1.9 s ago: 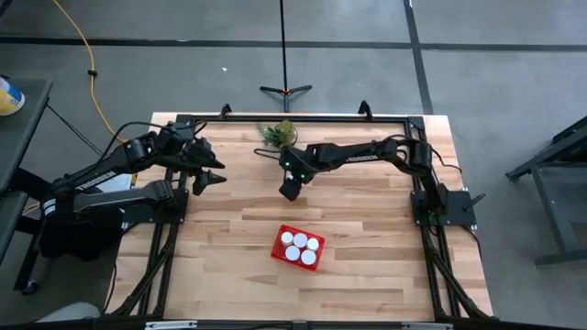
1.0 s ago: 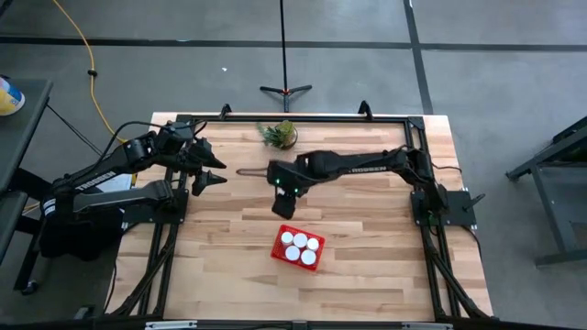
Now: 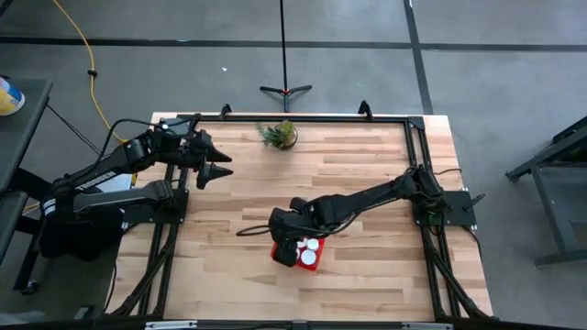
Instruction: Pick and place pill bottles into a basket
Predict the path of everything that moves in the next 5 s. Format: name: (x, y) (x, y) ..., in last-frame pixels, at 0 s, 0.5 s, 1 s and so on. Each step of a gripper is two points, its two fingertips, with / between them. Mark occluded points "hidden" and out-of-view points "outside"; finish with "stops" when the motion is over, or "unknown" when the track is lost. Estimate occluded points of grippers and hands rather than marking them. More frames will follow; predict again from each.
robot's left gripper: (232, 160)/(233, 173) (231, 160)/(233, 173) (231, 160)/(233, 173) (231, 161)/(233, 173) (231, 162)/(232, 174) (231, 162)/(232, 174) (231, 162)/(232, 175) (227, 160)/(226, 173) (204, 160)/(199, 173) (206, 162)/(197, 176) (221, 177)/(211, 190)
robot's right gripper: (278, 242)/(282, 230) (275, 256)/(279, 244) (277, 264)/(281, 251) (280, 254)/(284, 243) (283, 259)/(286, 247) (281, 259)/(286, 245) (275, 247)/(279, 231) (262, 217)/(265, 200) (265, 200)/(268, 182) (277, 176)/(281, 158) (286, 176)/(290, 158)

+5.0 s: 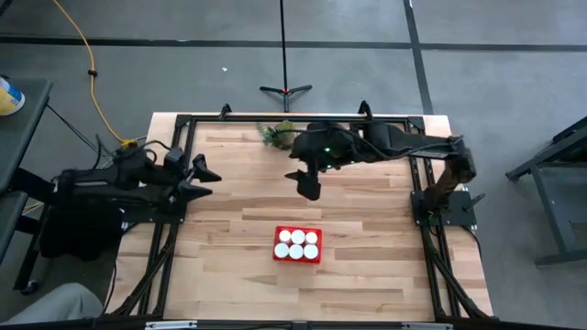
robot's left gripper: (221, 177)/(211, 190) (228, 177)/(222, 193) (228, 177)/(222, 192) (229, 179)/(224, 197) (211, 172)/(205, 192) (219, 178)/(214, 197) (223, 176)/(219, 194) (225, 171)/(221, 188) (226, 172)/(221, 189) (228, 176)/(223, 193) (231, 179)/(227, 195)
robot's right gripper: (286, 176)/(290, 158) (306, 172)/(309, 157) (321, 180)/(325, 165) (354, 180)/(353, 164) (375, 183)/(370, 169) (381, 182)/(376, 168) (387, 179)/(383, 165) (398, 174)/(394, 159) (393, 171)/(391, 156) (383, 172)/(382, 159) (377, 175)/(376, 162)

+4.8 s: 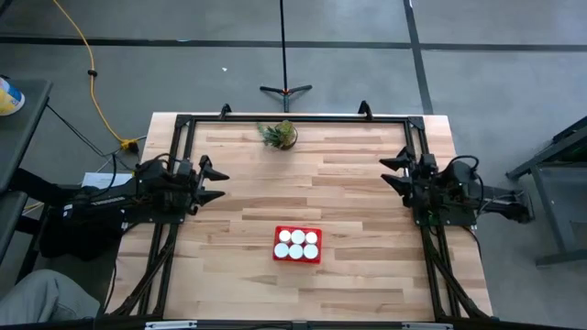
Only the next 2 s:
robot's right gripper: (380, 175)/(379, 161) (376, 176)/(375, 163) (377, 191)/(374, 176) (375, 195)/(371, 180) (373, 196)/(371, 180)

